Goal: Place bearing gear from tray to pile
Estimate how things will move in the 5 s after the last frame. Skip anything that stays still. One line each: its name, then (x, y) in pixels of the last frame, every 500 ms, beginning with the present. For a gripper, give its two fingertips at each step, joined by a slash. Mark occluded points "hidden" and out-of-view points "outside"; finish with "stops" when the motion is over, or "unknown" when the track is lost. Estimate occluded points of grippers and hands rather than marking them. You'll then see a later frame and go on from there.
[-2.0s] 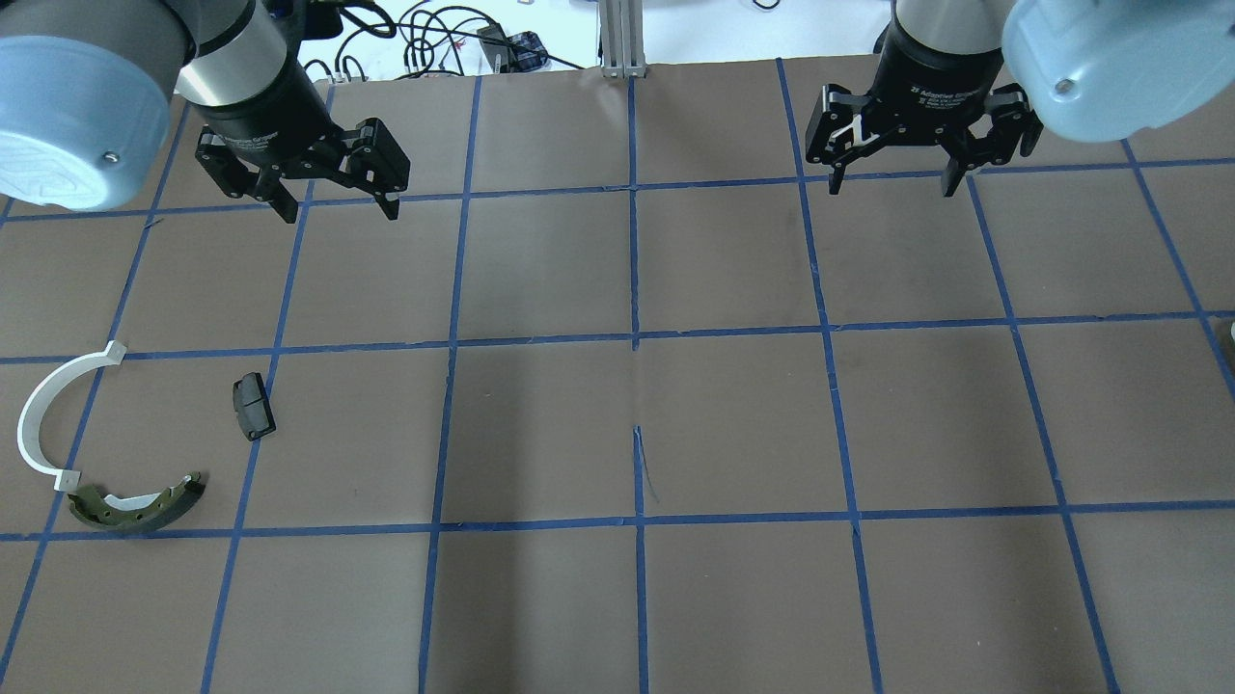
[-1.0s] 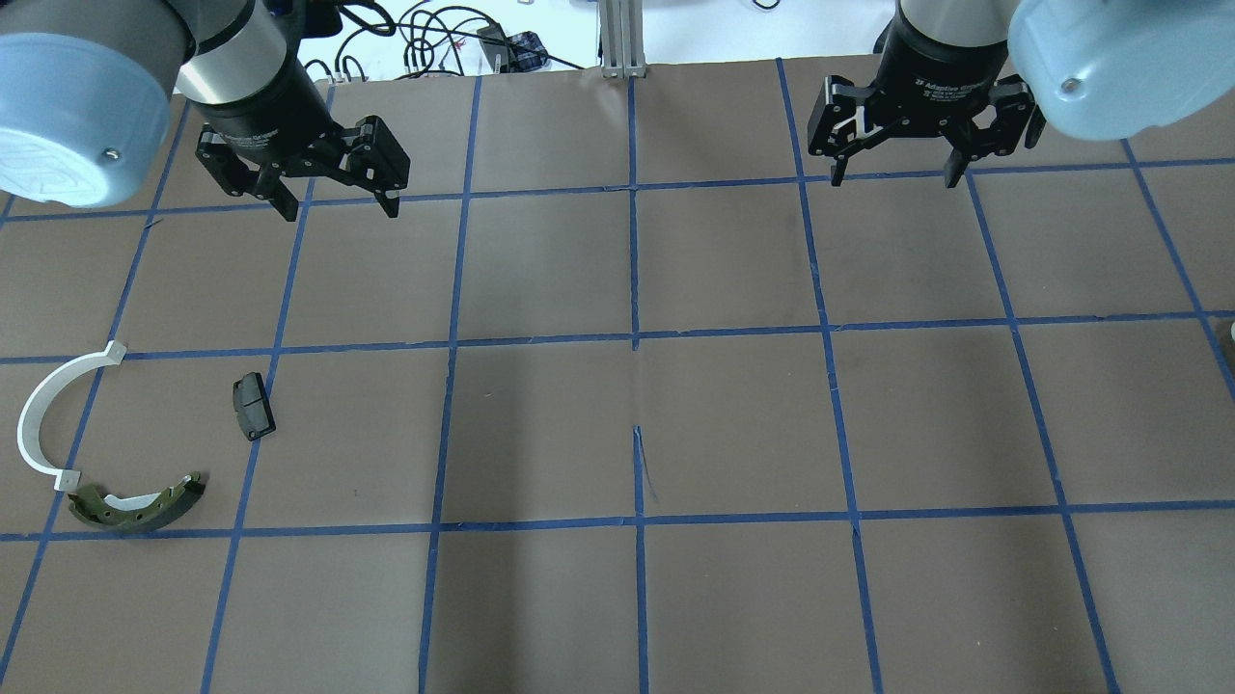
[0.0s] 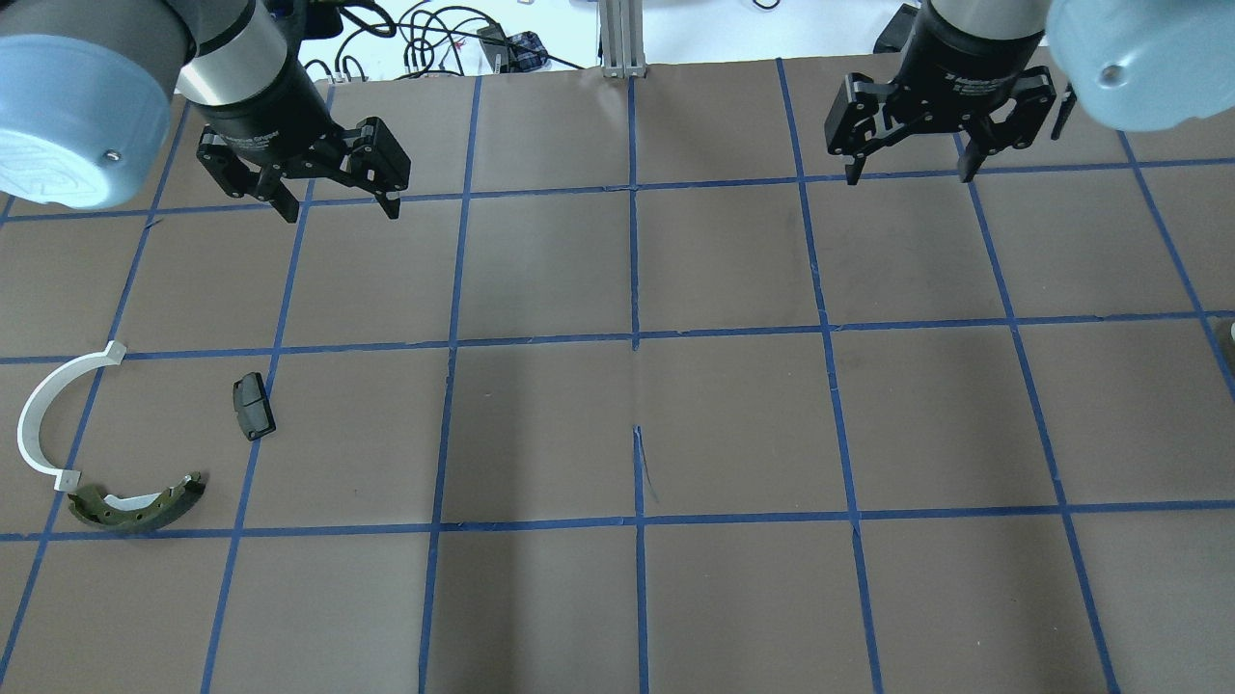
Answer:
robot's right gripper: (865, 175)/(970, 173) (1088, 183)/(1199, 173) outside outside outside outside outside outside outside outside outside

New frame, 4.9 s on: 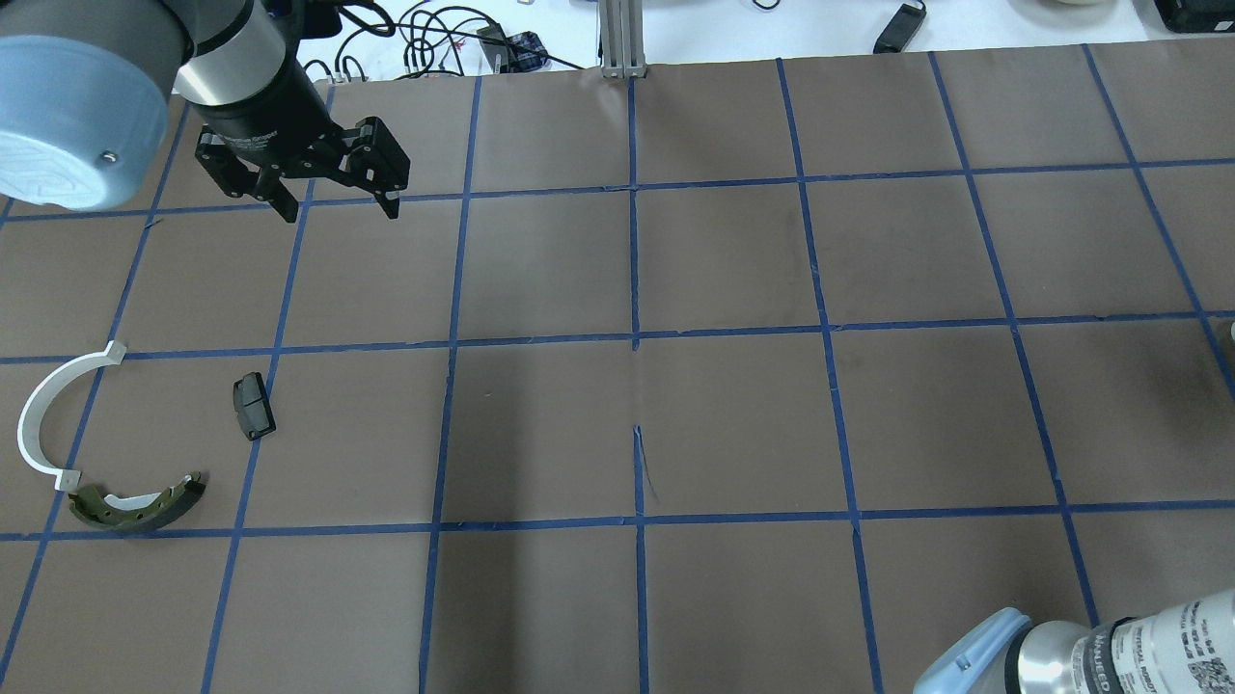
robot's left gripper: (299, 214)/(391, 210) (299, 215)/(391, 211) (298, 214)/(390, 210) (299, 216)/(391, 212) (300, 217)/(392, 213) (300, 218)/(392, 214) (302, 218)/(393, 214) (398, 265)/(484, 261) (546, 337)/(621, 332) (569, 364)/(637, 358) (573, 371)/(637, 365)
robot's right gripper: outside outside (1074, 363)/(1089, 353) (847, 341)/(866, 337) (663, 335)/(682, 337) (615, 355)/(640, 358) (647, 288)/(712, 295) (778, 220)/(863, 224) (958, 237)/(1043, 209) (1200, 289)/outside outside

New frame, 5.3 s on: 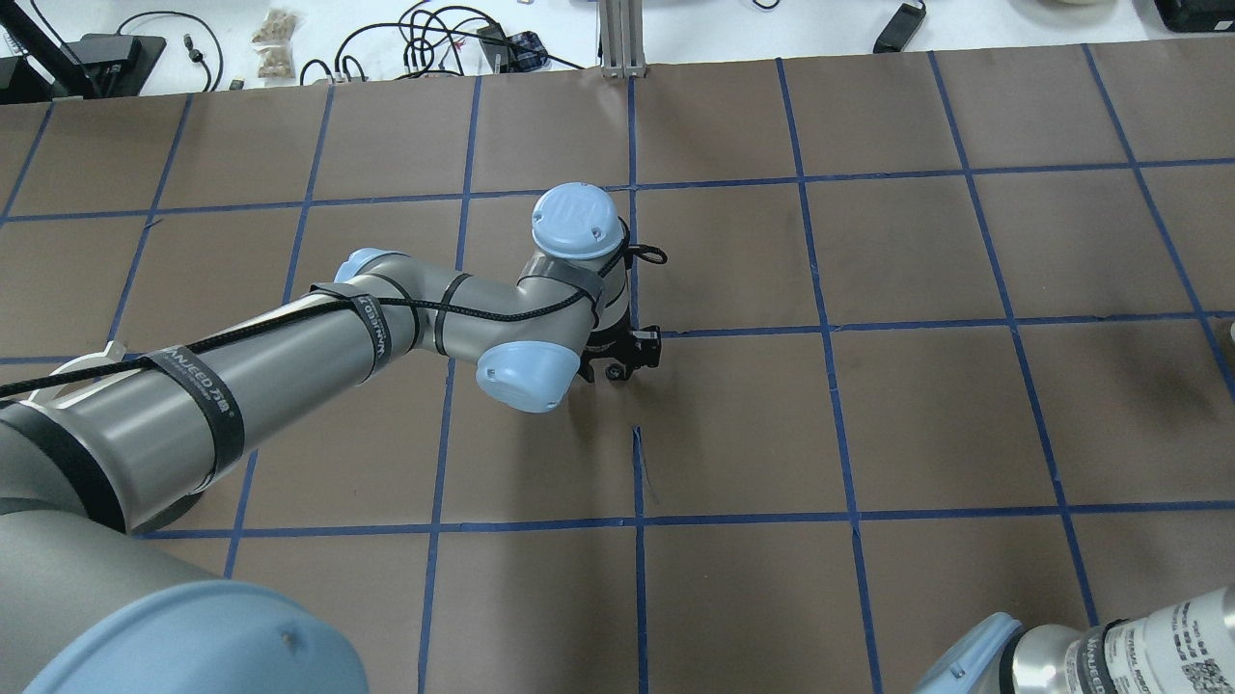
small black bearing gear: (617, 372) hidden hidden hidden hidden hidden (170, 405) stops
robot's left gripper: (585, 376)/(631, 373) (597, 364)/(619, 362) (490, 324)/(512, 325) (302, 318)/(325, 321) (188, 351)/(209, 353) (151, 383)/(172, 384) (140, 376)/(179, 377) (156, 329)/(225, 333) (228, 309)/(301, 314) (287, 291)/(361, 300) (310, 291)/(384, 294)
robot's right gripper: outside outside outside outside outside outside (1166, 304)/(1183, 297) (953, 286)/(973, 283) (728, 303)/(747, 305) (634, 335)/(650, 337) (611, 310)/(674, 319)

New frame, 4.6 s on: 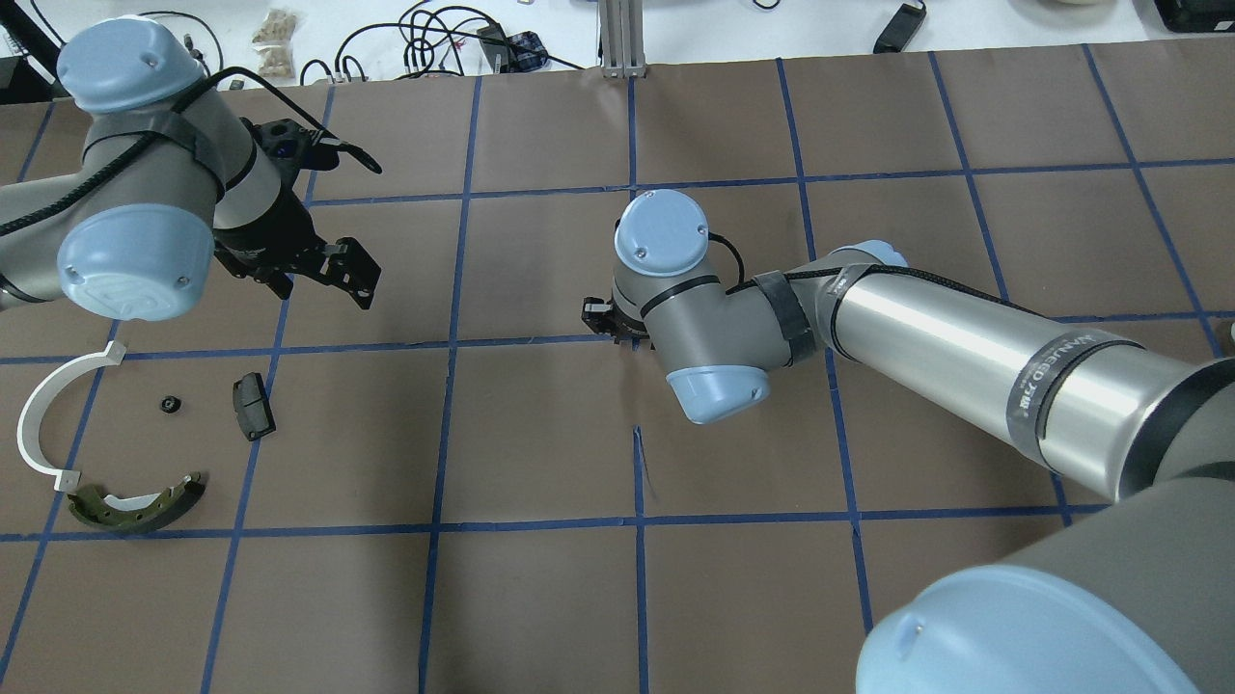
small black bearing gear: hidden (637, 330) (637, 330) (637, 330) (637, 330) (636, 330) (622, 322) (491, 288) (295, 285) (235, 332) (186, 376)
robot's left gripper: (292, 292)/(366, 301) (338, 289)/(412, 291) (476, 300)/(547, 297) (577, 308)/(645, 302) (600, 331)/(663, 326) (614, 332)/(653, 330) (611, 325)/(628, 325) (488, 283)/(506, 283) (292, 286)/(309, 289) (185, 341)/(201, 344) (185, 375)/(200, 378)
robot's right gripper: (627, 336)/(650, 339) (621, 286)/(690, 294) (736, 204)/(822, 213) (799, 216)/(901, 229) (811, 267)/(913, 270) (838, 206)/(943, 210) (843, 182)/(946, 192) (837, 189)/(939, 201) stops

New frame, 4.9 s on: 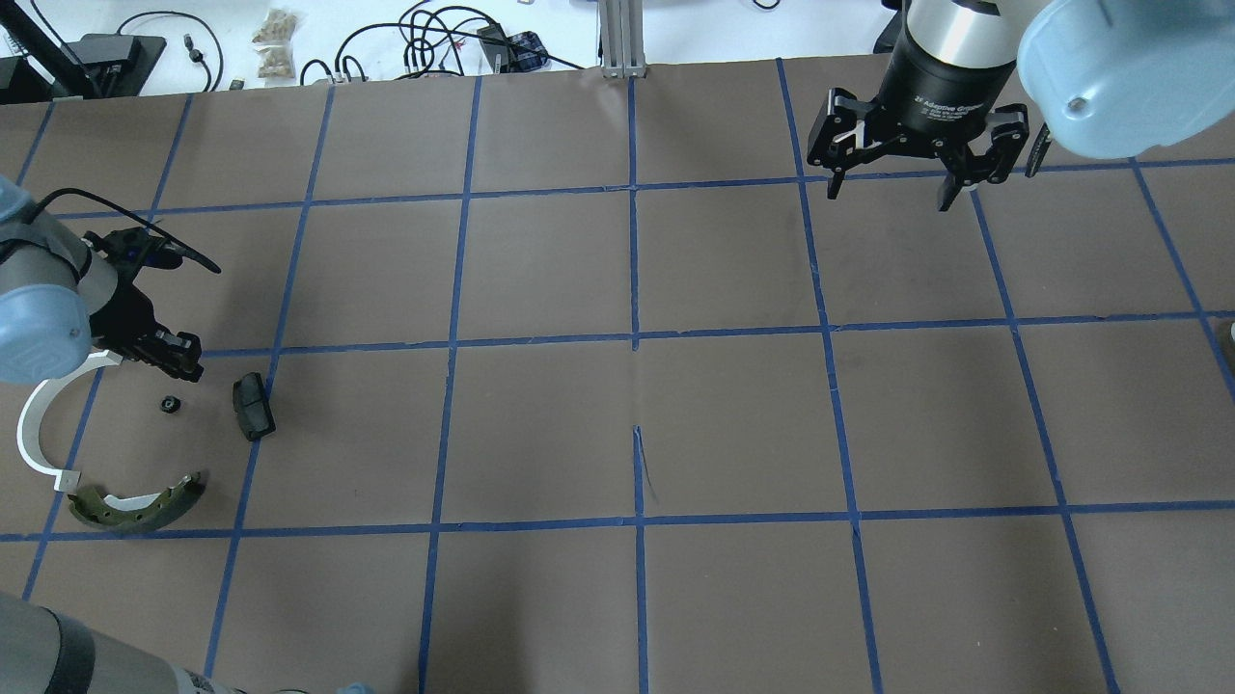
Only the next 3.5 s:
small black bearing gear: (185, 372) (188, 393) (189, 407) stops
robot's left gripper: (181, 370)/(197, 373) (187, 394)/(203, 397) (181, 408)/(198, 410) (149, 392)/(197, 400) (170, 336)/(237, 347) (239, 235)/(323, 244) (287, 232)/(383, 238) (301, 230)/(397, 228)

